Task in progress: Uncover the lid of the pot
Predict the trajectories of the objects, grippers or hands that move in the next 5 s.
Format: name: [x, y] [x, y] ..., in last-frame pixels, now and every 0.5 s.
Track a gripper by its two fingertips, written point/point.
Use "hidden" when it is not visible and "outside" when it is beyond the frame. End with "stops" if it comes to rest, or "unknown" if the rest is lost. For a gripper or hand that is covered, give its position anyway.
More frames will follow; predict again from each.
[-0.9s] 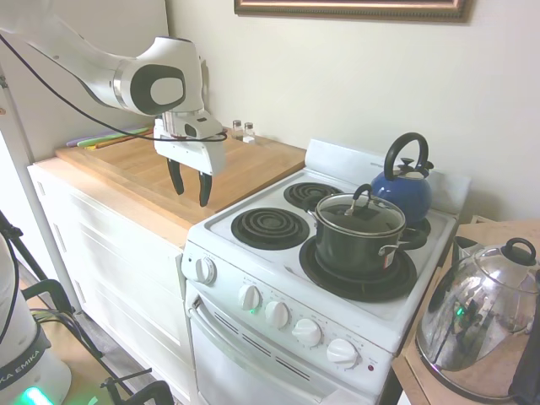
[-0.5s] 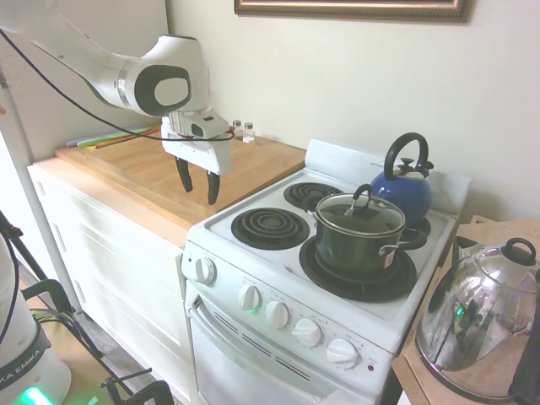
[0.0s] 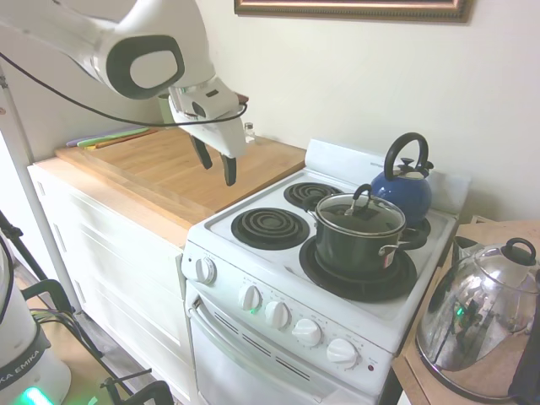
glass pot lid with black handle: [360, 213] [360, 213] [360, 213] [360, 213] [360, 213] [360, 212] [359, 210] [359, 208] [365, 205] [352, 177] [264, 126]
gripper: [233, 180]/[212, 164] [292, 176]/[269, 151] [365, 183]/[339, 160] [376, 196]/[351, 176] [375, 197]/[351, 179] [370, 198]/[354, 185] [369, 194]/[362, 189] [367, 191]/[366, 191] [374, 189]/[374, 189] [359, 156]/[359, 156] [270, 106]/[270, 106]

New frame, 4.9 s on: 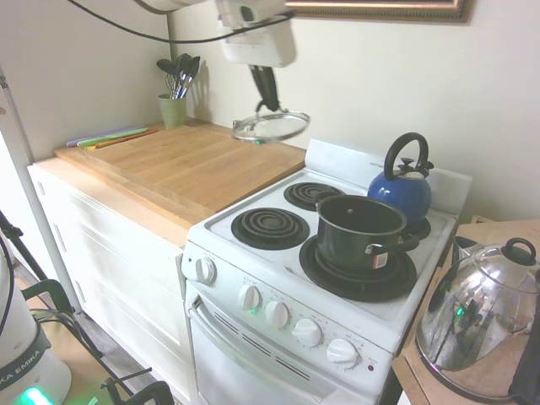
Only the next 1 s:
glass pot lid with black handle: [271, 126] [215, 131] [220, 148]
gripper: [283, 109]/[283, 109] [214, 113]/[214, 113] [221, 134]/[221, 134]

